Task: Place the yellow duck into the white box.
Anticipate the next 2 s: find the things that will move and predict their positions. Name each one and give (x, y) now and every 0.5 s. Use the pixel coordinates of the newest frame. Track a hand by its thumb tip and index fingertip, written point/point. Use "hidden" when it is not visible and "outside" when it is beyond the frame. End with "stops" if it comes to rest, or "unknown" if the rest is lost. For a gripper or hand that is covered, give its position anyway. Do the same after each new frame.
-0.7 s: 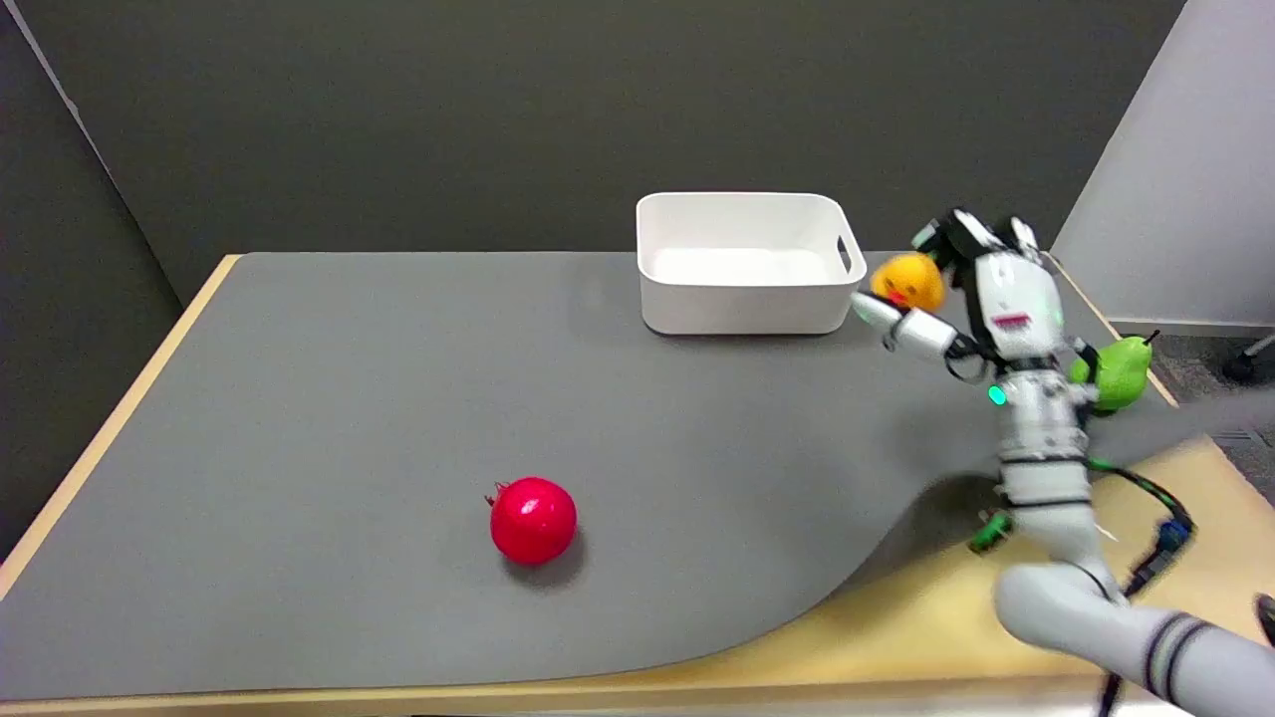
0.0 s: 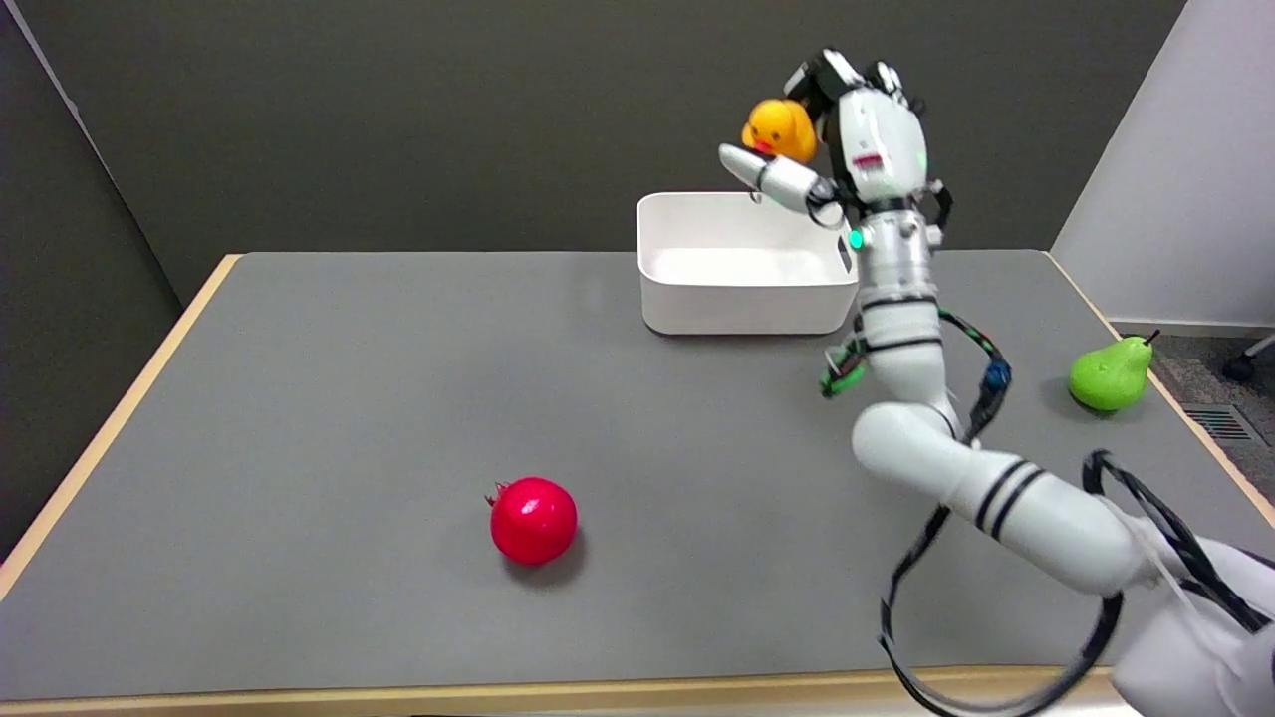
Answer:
yellow rubber duck: (779, 133) (750, 174) (722, 214) (693, 255) (691, 267)
five-fingered robot hand: (723, 151)/(789, 92) (713, 162)/(778, 98) (702, 173)/(766, 105) (691, 183)/(755, 112) (697, 143)/(751, 84)

